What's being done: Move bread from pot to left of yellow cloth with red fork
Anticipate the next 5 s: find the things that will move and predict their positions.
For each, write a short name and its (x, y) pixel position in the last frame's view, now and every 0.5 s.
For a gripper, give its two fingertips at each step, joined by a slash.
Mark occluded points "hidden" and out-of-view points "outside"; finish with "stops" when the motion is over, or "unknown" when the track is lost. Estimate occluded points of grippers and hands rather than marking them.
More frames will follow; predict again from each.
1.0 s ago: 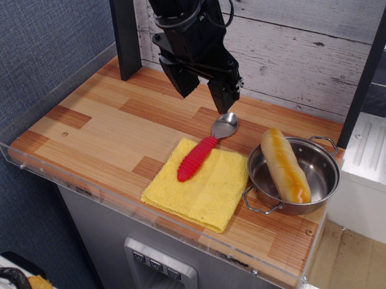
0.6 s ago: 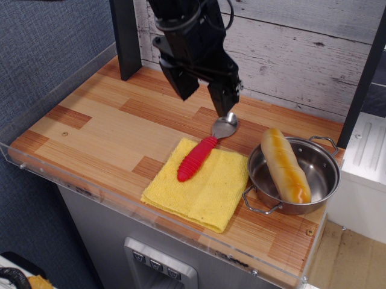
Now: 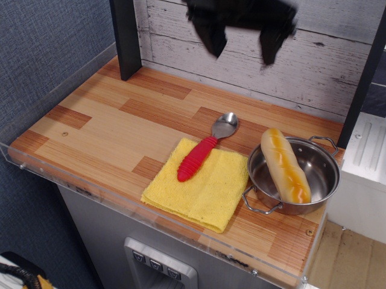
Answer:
toy bread loaf: (285, 167) (285, 167) (285, 167) (284, 167) (284, 167) (281, 170) (280, 166) (283, 145) (281, 107) (184, 106) (118, 105)
steel pot with two handles: (293, 175) (293, 175) (293, 175) (293, 175) (293, 175) (292, 179) (291, 182) stops
black robot gripper: (217, 57)/(268, 64) (218, 75)/(274, 67) (231, 107)/(282, 98) (243, 140)/(289, 129) (256, 173)/(297, 160) (261, 179)/(299, 170) (263, 171)/(298, 165) (263, 143)/(302, 140) (258, 100)/(302, 100) (163, 101)/(203, 97) (98, 103)/(136, 102)

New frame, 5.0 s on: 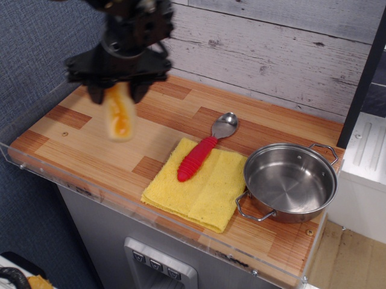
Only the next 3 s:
toy bread loaf: (118, 105) (113, 99) (117, 109) (124, 126) (128, 129) stops
black robot gripper: (98, 103)/(136, 102) (96, 100)/(131, 99) (101, 109)/(134, 109) (108, 124)/(141, 124) (112, 129)/(151, 128) (114, 117)/(155, 117) (113, 61)/(161, 67)

